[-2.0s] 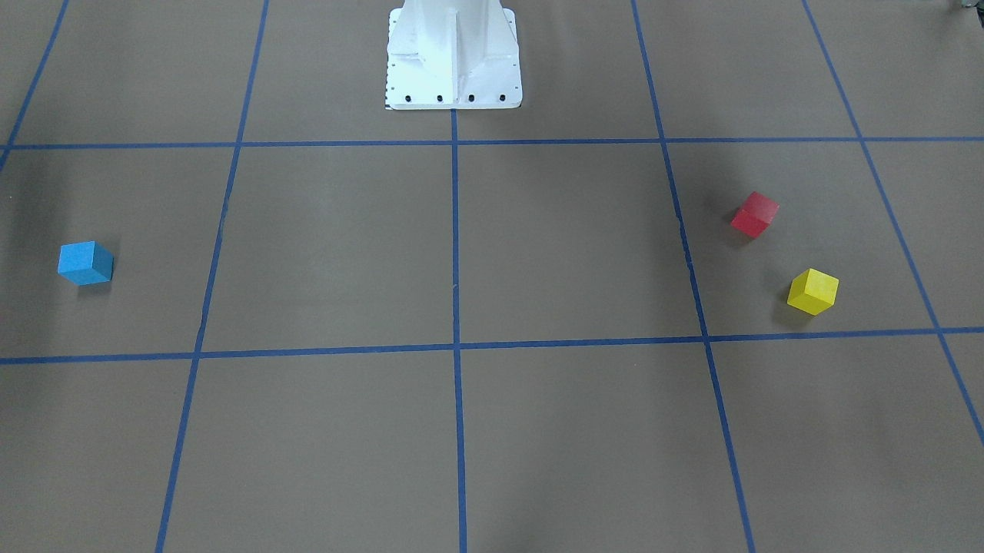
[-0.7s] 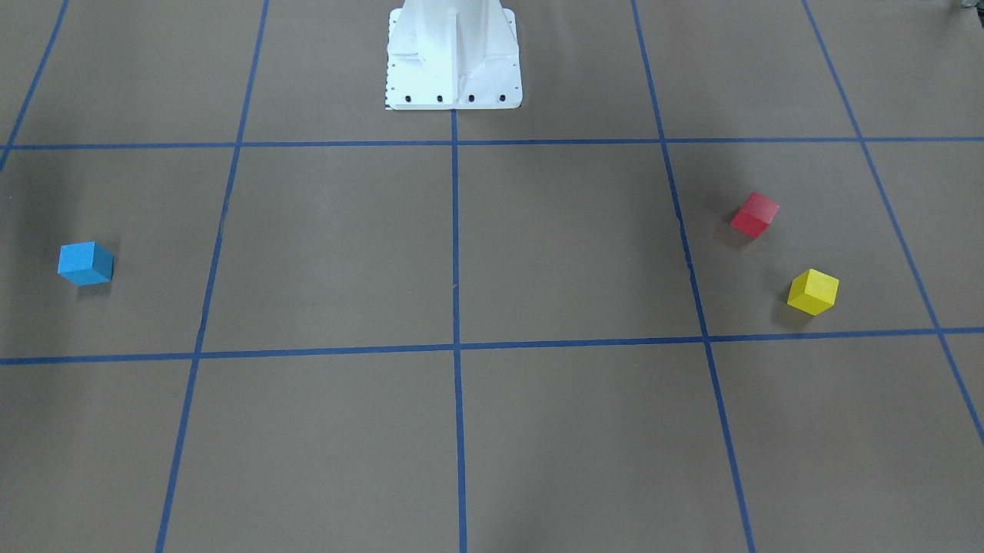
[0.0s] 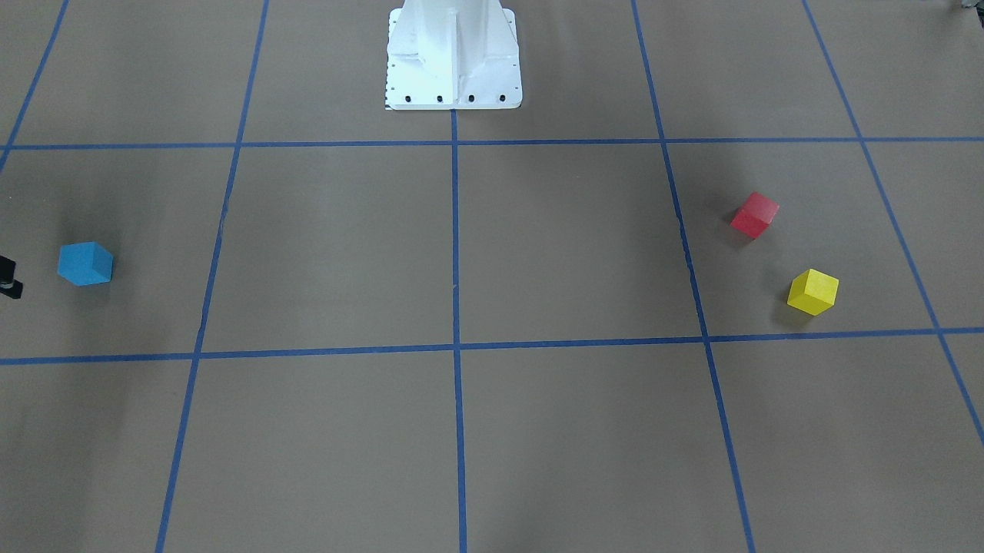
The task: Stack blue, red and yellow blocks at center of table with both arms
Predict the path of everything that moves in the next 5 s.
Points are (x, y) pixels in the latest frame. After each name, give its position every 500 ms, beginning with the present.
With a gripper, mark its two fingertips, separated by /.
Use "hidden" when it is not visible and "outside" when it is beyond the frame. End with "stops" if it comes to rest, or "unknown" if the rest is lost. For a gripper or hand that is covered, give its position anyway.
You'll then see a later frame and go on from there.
blue block: (86, 263) (86, 263) (86, 263) (84, 264) (83, 266) (169, 276) (258, 287) (335, 293) (388, 286) (440, 279) (460, 277)
robot's right gripper: (13, 294)/outside (87, 275)/(25, 286) (110, 269)/(51, 279) (106, 260)/(47, 269) (104, 257)/(62, 265) (113, 252)/(80, 261) (201, 276)/(164, 285) (384, 279)/(348, 285) (459, 276)/(428, 279) (470, 272)/(439, 274) (483, 271)/(441, 273)

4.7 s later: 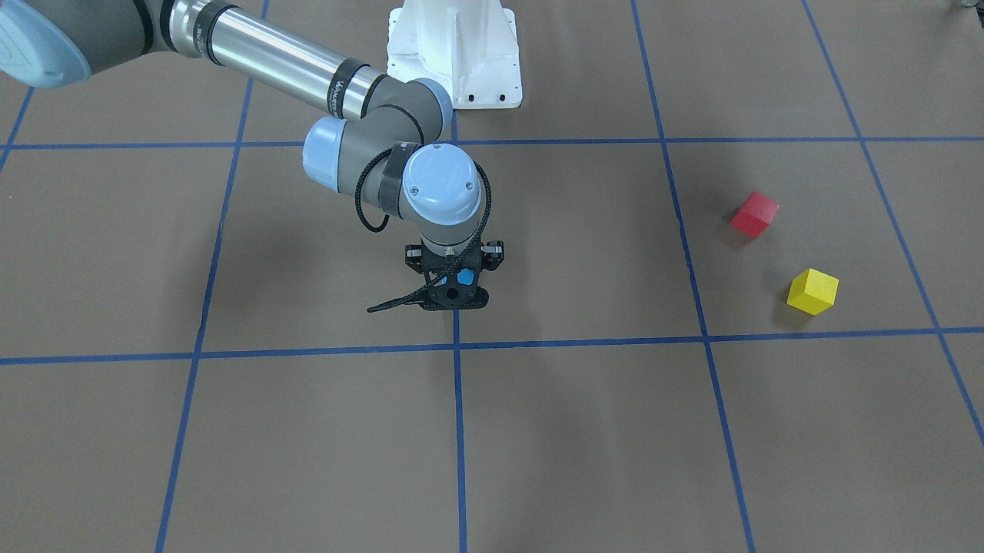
red block: (755, 215) (755, 215) (755, 215) (755, 215) (755, 215) (755, 215) (755, 216) (754, 217) (753, 218) (747, 212) (679, 220)
robot's left gripper: outside outside (960, 238)/(900, 240) (866, 190)/(815, 202) (829, 177)/(793, 199) (796, 180)/(765, 207) (786, 191)/(754, 219) (779, 197)/(747, 224) (768, 206)/(737, 232) (757, 212)/(737, 226) (722, 197)/(694, 207)
robot's right gripper: (474, 271)/(442, 273) (489, 273)/(435, 275) (423, 304)/(361, 306) (328, 326)/(263, 333) (310, 329)/(245, 336) (308, 330)/(244, 336) (305, 330)/(242, 336) (303, 331)/(240, 337) stops

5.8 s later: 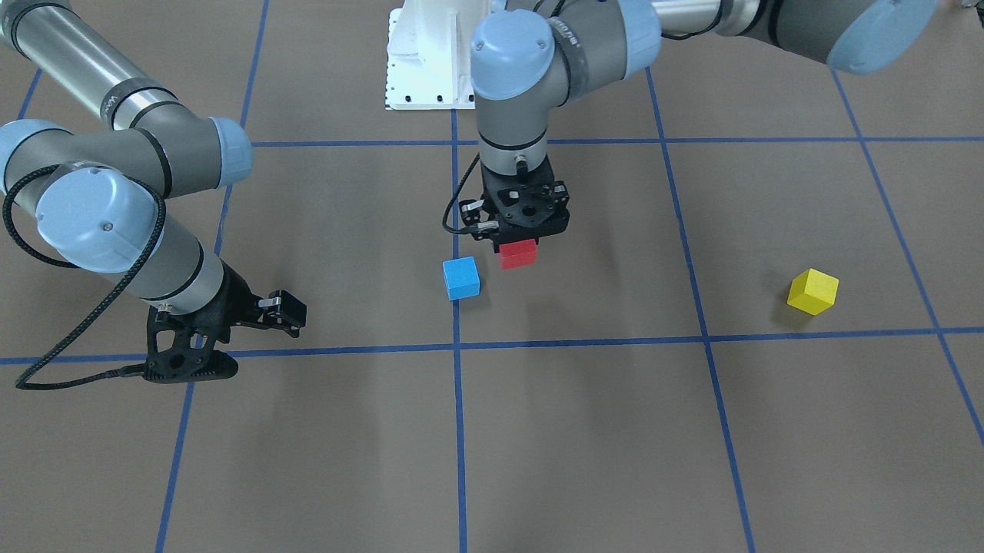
red block: (517, 249) (488, 260) (463, 271) stops
robot's left gripper: (535, 242)/(502, 249) (480, 258)/(448, 265) (478, 267)/(446, 273) (481, 267)/(446, 274) (504, 250)/(445, 260) (681, 234)/(616, 235) (836, 239)/(771, 227) (855, 264)/(795, 247) (856, 292)/(800, 274) (854, 300)/(798, 282) (849, 305)/(798, 289)

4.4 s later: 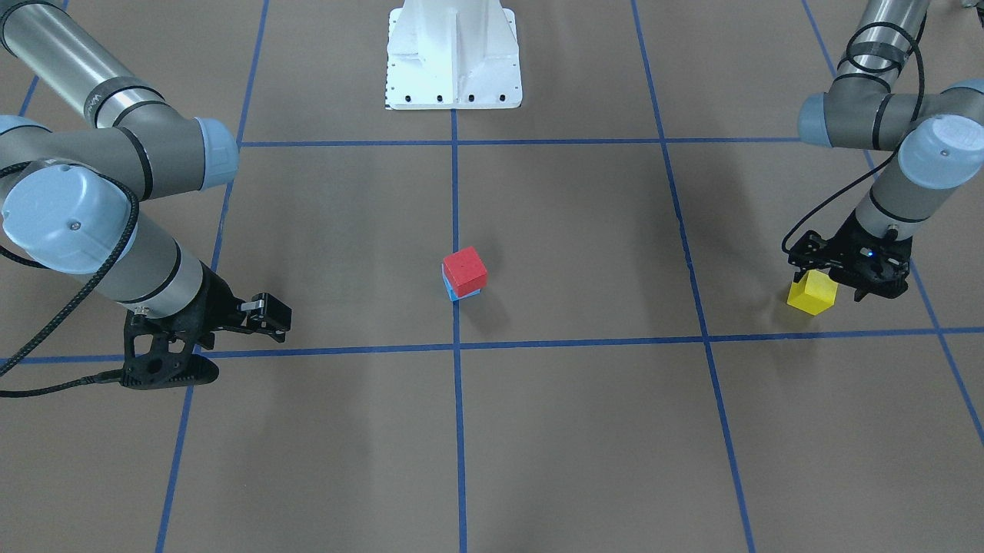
yellow block: (812, 292) (812, 287) (812, 283) (748, 277) (640, 271) (532, 265) (487, 263) (478, 263) (468, 263) stops
robot's left gripper: (855, 298)/(799, 280) (851, 305)/(797, 288) (829, 294)/(797, 283) (814, 277)/(776, 269) (683, 247)/(645, 255) (527, 247)/(493, 262) (499, 257)/(467, 272) (492, 255)/(460, 271) stops
robot's right gripper: (281, 336)/(216, 343) (280, 336)/(215, 343) (279, 337)/(214, 344) (276, 338)/(211, 345) (275, 339)/(209, 346) (270, 340)/(204, 348) (266, 341)/(201, 349) (264, 342)/(199, 350) (262, 343)/(196, 351) stops

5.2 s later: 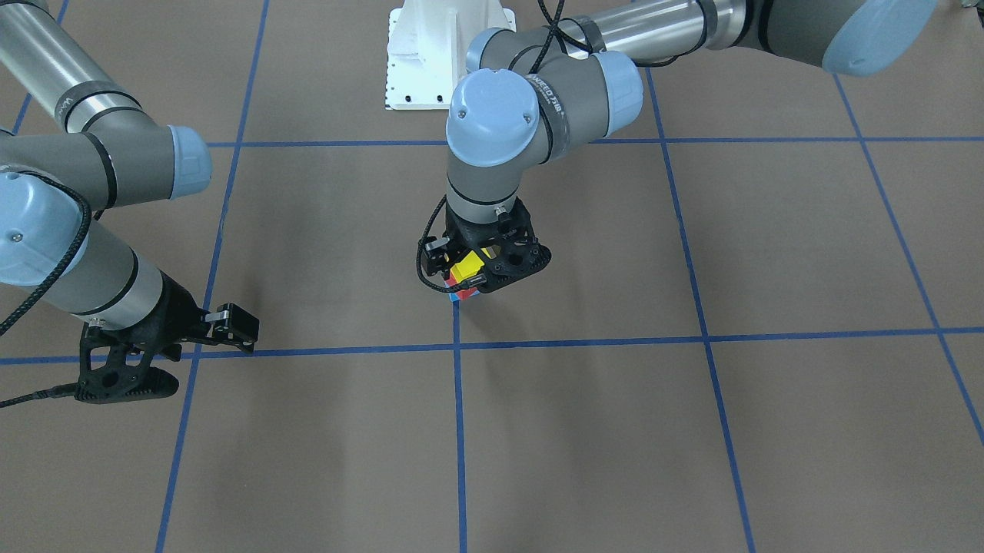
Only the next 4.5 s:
robot's left gripper: (493, 256)/(449, 274) (501, 232)/(441, 250) (694, 193)/(630, 195) (955, 203)/(883, 197) outside outside outside stops
robot's right gripper: (250, 347)/(184, 355) (222, 353)/(154, 362) (112, 357)/(42, 367) (14, 372)/outside outside outside outside outside outside outside

